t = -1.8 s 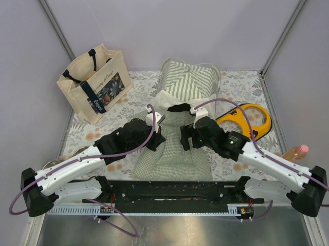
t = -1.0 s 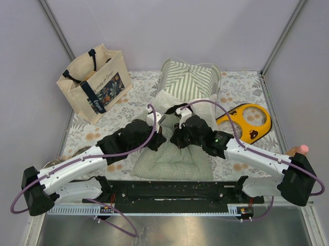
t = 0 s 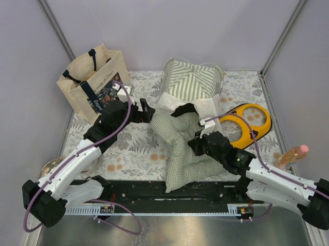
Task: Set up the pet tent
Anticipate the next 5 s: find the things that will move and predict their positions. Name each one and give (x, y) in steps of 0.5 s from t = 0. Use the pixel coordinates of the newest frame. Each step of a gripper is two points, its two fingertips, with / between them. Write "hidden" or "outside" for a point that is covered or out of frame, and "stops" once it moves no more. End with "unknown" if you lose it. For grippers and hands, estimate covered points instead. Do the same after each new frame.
green striped pet tent: (191, 90) (191, 91) (173, 91) (145, 93) (142, 92) stops
green checked cushion: (188, 149) (190, 149) (184, 141) (171, 134) (168, 135) (169, 138) (173, 138) (182, 127) (169, 125) (170, 127) (171, 129)
robot's left gripper: (138, 107)/(154, 109) (150, 107)/(164, 110) (156, 103)/(156, 103) (140, 116)/(140, 116) (141, 121)/(141, 121) (141, 119)/(141, 119) (141, 119)/(141, 119) (142, 118)/(142, 118) (144, 118)/(145, 118) stops
robot's right gripper: (189, 142)/(189, 142) (192, 142)/(192, 142) (192, 131)/(192, 131) (173, 126)/(173, 126) (167, 131)/(174, 130) (163, 140)/(175, 131) (153, 148)/(159, 140) (174, 124)/(174, 124) (157, 114)/(157, 114) (155, 118)/(166, 117) (152, 117)/(164, 112)

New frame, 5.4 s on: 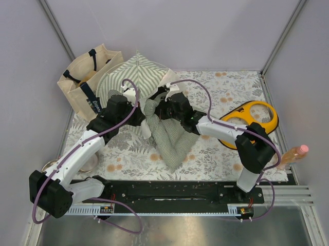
green checked cushion: (171, 129) (172, 127) (174, 129) (174, 129) (172, 124) (169, 117) (167, 114) (165, 109) stops
robot's left gripper: (145, 117)/(145, 117) (145, 117)/(145, 117) (147, 116)/(147, 116) (149, 115)/(149, 115) stops
robot's right gripper: (155, 110)/(155, 110) (146, 110)/(149, 110) (163, 110)/(178, 110) (171, 131)/(181, 129) (172, 117)/(172, 117) (162, 110)/(162, 110) (155, 108)/(155, 108) (159, 95)/(159, 95) (155, 99)/(164, 104) (167, 107)/(181, 110) (163, 126)/(163, 126)

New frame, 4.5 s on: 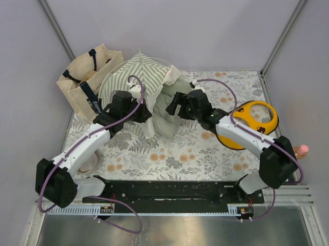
green checked cushion: (168, 108) (166, 108) (163, 105) (165, 105) (166, 105) (168, 105) (166, 105) (167, 104) (170, 103) (169, 102) (163, 98)
robot's right gripper: (167, 109)/(181, 113) (162, 125)/(162, 125) (156, 107)/(156, 107) (157, 115)/(162, 117) (176, 91)/(191, 95) (182, 95)/(183, 95) (169, 88)/(169, 88) (171, 92)/(175, 94) (173, 102)/(186, 107) (165, 122)/(174, 124) (155, 109)/(155, 109)

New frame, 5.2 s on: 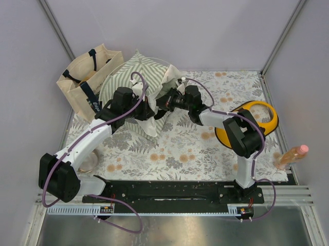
green striped pet tent: (141, 94) (144, 95) (145, 96) (145, 96) (145, 97) (144, 98) (145, 98) (145, 99) (147, 100) (151, 101) (151, 101)
green checked cushion: (159, 97) (159, 102) (161, 105) (161, 106) (159, 107) (157, 108) (159, 109) (160, 109) (162, 110) (165, 111) (166, 111)
robot's left gripper: (155, 114)/(155, 114) (159, 117)/(159, 117) (160, 118)/(160, 118) (159, 118)/(160, 118) (160, 119)/(160, 119) (161, 121)/(161, 121) (161, 122)/(161, 122) (161, 122)/(161, 122) (159, 121)/(161, 122) (151, 117)/(162, 123) (138, 110)/(152, 115)
robot's right gripper: (152, 103)/(152, 103) (150, 121)/(150, 121) (164, 112)/(176, 116) (177, 101)/(185, 103) (161, 94)/(161, 94) (171, 97)/(171, 97) (173, 100)/(185, 103) (174, 99)/(174, 99) (177, 102)/(179, 103) (182, 100)/(192, 104) (166, 95)/(168, 95)

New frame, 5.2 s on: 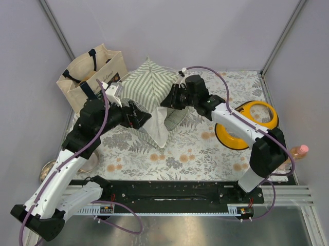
green striped pet tent: (151, 101) (152, 103) (154, 103) (154, 103) (154, 103) (154, 103) (155, 103) (155, 103) (156, 103) (156, 101) (169, 96)
robot's left gripper: (136, 110)/(151, 114) (140, 110)/(154, 113) (147, 107)/(157, 107) (147, 104)/(158, 105) (147, 102)/(159, 104) (148, 102)/(159, 104) (147, 103)/(159, 104) (147, 103)/(159, 104) (138, 102)/(152, 105) (133, 106)/(148, 109) (132, 106)/(147, 109)
robot's right gripper: (161, 105)/(164, 105) (180, 121)/(187, 121) (184, 76)/(188, 76) (175, 84)/(177, 84) (185, 111)/(192, 113) (184, 80)/(188, 81) (184, 96)/(186, 97) (187, 121)/(194, 122) (186, 74)/(200, 72) (180, 79)/(187, 75) (198, 80)/(198, 80)

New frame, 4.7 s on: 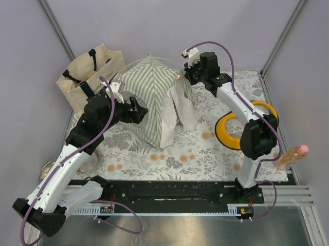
green striped pet tent: (156, 100) (176, 94) (181, 91) (179, 91) stops
yellow double bowl holder: (247, 125) (247, 125) (247, 125) (247, 125) (247, 125) (247, 125) (247, 125) (247, 125) (240, 128) stops
steel bowl: (86, 160) (86, 160) (86, 160) (87, 160) (87, 159) (83, 155) (101, 144) (119, 142) (143, 136) (158, 137) (173, 138)
robot's left gripper: (132, 106)/(147, 109) (133, 106)/(148, 109) (128, 111)/(144, 112) (102, 138)/(119, 130) (87, 150)/(97, 141) (89, 146)/(89, 146) (110, 134)/(110, 134) (129, 135)/(129, 135) (150, 138)/(150, 138) (174, 153)/(174, 154) (180, 157)/(180, 157)
robot's right gripper: (186, 76)/(186, 76) (212, 81)/(212, 81) (196, 90)/(208, 84) (200, 92)/(218, 91) (193, 111)/(207, 112) (195, 112)/(210, 113) (221, 135)/(230, 139) (231, 132)/(233, 133) (220, 132)/(223, 133) (208, 124)/(219, 129) (190, 140)/(199, 141)

